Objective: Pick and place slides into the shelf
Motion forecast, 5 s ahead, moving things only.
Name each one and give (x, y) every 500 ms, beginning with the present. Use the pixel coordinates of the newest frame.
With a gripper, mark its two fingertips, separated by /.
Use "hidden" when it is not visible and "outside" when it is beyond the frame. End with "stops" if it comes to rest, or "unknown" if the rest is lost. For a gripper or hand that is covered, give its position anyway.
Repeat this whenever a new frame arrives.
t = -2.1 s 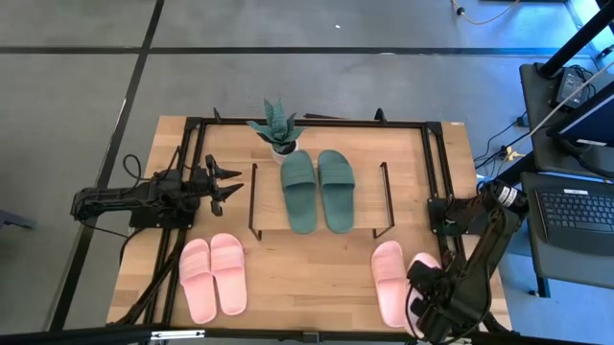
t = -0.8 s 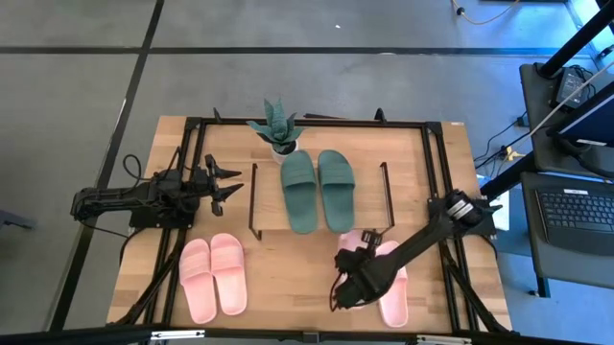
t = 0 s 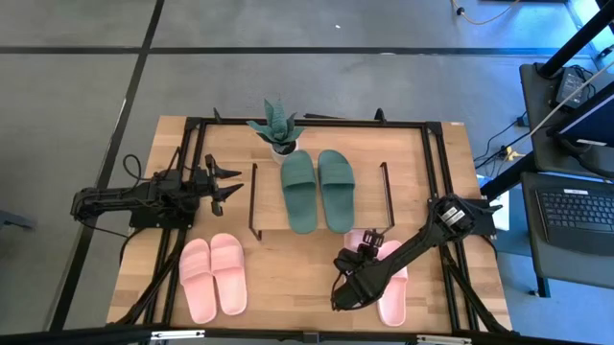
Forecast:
pink slide sandal: (357, 267) (357, 265) (358, 265) (358, 264) (358, 264) (357, 258) (356, 240) (353, 225) (351, 217) stops
robot's right gripper: (360, 255)/(362, 249) (354, 261)/(358, 251) (357, 267)/(361, 254) (337, 311)/(340, 294) (348, 332)/(352, 317) (354, 317)/(359, 303) (354, 296)/(358, 282) (352, 275)/(356, 261) (354, 270)/(358, 257) (360, 283)/(366, 269) (384, 303)/(387, 287)

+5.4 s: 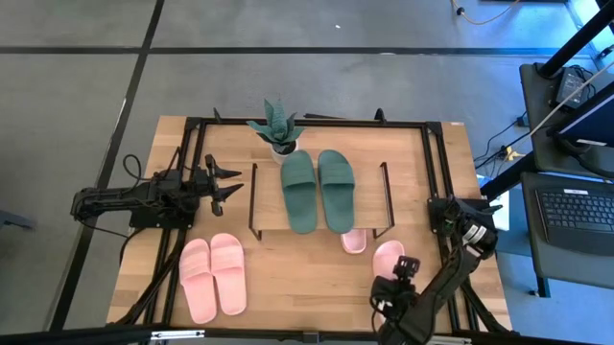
pink slide sandal: (390, 284) (390, 284) (385, 292) (380, 299) (342, 284) (317, 266) (319, 256) (320, 255) stops
robot's right gripper: (393, 280)/(397, 267) (394, 271)/(397, 259) (392, 267)/(394, 262) (392, 277)/(392, 277) (338, 270)/(338, 270) (317, 249)/(317, 249) (322, 245)/(322, 245) (323, 249)/(323, 246) (323, 251)/(324, 248) (323, 253)/(324, 250) (322, 258)/(324, 248)

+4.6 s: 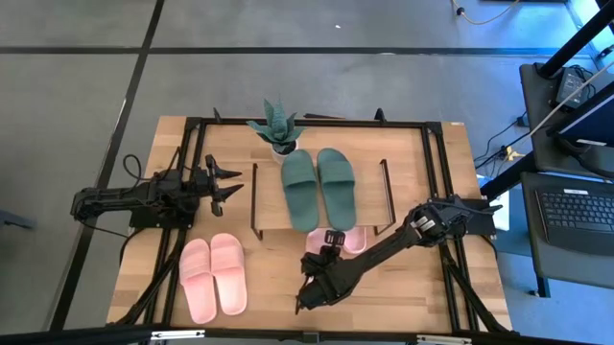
pink slide sandal: (321, 254) (322, 252) (322, 251) (322, 251) (322, 251) (323, 245) (323, 229) (323, 218) stops
robot's right gripper: (323, 254)/(324, 251) (322, 259)/(325, 247) (319, 281)/(323, 267) (307, 317)/(310, 302) (310, 323)/(314, 309) (315, 313)/(319, 299) (317, 289)/(322, 276) (319, 275)/(324, 262) (318, 273)/(323, 260) (299, 279)/(303, 264) (313, 266)/(314, 250)

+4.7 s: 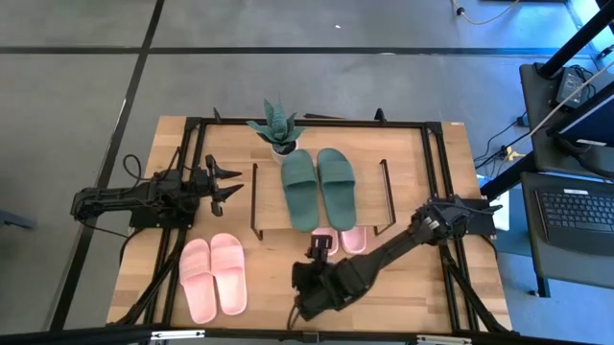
robot's left gripper: (242, 174)/(244, 184) (242, 174)/(244, 184) (242, 174)/(244, 184) (242, 173)/(244, 183) (240, 170)/(242, 180) (240, 171)/(242, 182) (244, 191)/(242, 204) (258, 231)/(255, 244) (242, 260)/(244, 273) (235, 273)/(238, 284) (221, 262)/(224, 272)
robot's right gripper: (304, 271)/(306, 256) (327, 249)/(329, 232) (361, 208)/(365, 190) (394, 186)/(398, 171) (402, 184)/(405, 170) (404, 186)/(406, 171) (403, 188)/(405, 173) stops

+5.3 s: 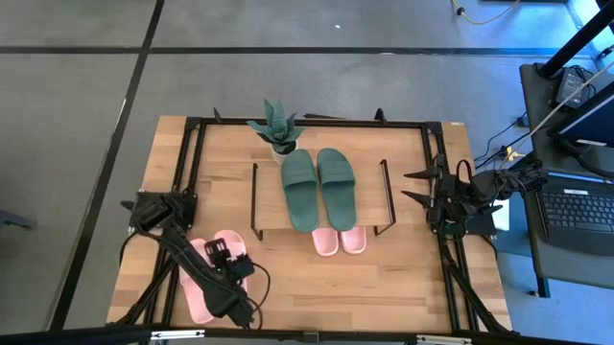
pink slide sandal: (231, 270) (232, 271) (234, 270) (237, 267) (248, 270) (272, 284) (292, 286) (303, 268) (305, 261) (300, 262) (300, 262)
robot's left gripper: (226, 254)/(229, 263) (234, 262)/(238, 272) (234, 260)/(237, 270) (240, 256)/(242, 261) (246, 255)/(246, 255) (263, 276)/(263, 276) (292, 263)/(292, 263) (303, 247)/(303, 247) (305, 247)/(305, 247) stops

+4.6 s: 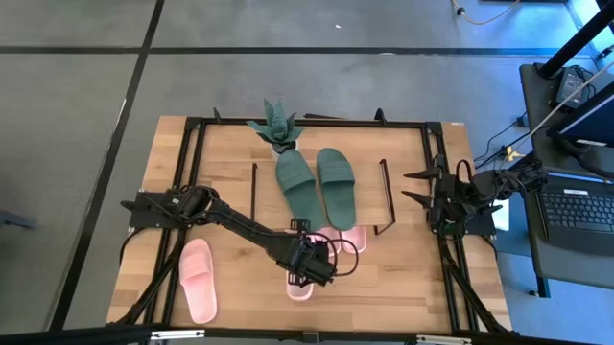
pink slide sandal: (299, 262) (300, 262) (300, 262) (300, 260) (299, 258) (296, 245) (292, 230) (288, 219) stops
robot's left gripper: (306, 246)/(306, 249) (306, 243)/(306, 251) (312, 268)/(312, 277) (315, 311)/(314, 321) (306, 306)/(305, 315) (305, 294)/(304, 303) (308, 267)/(307, 276) (304, 259)/(303, 267) (305, 261)/(304, 270) (287, 239)/(285, 249) (260, 218)/(257, 228)

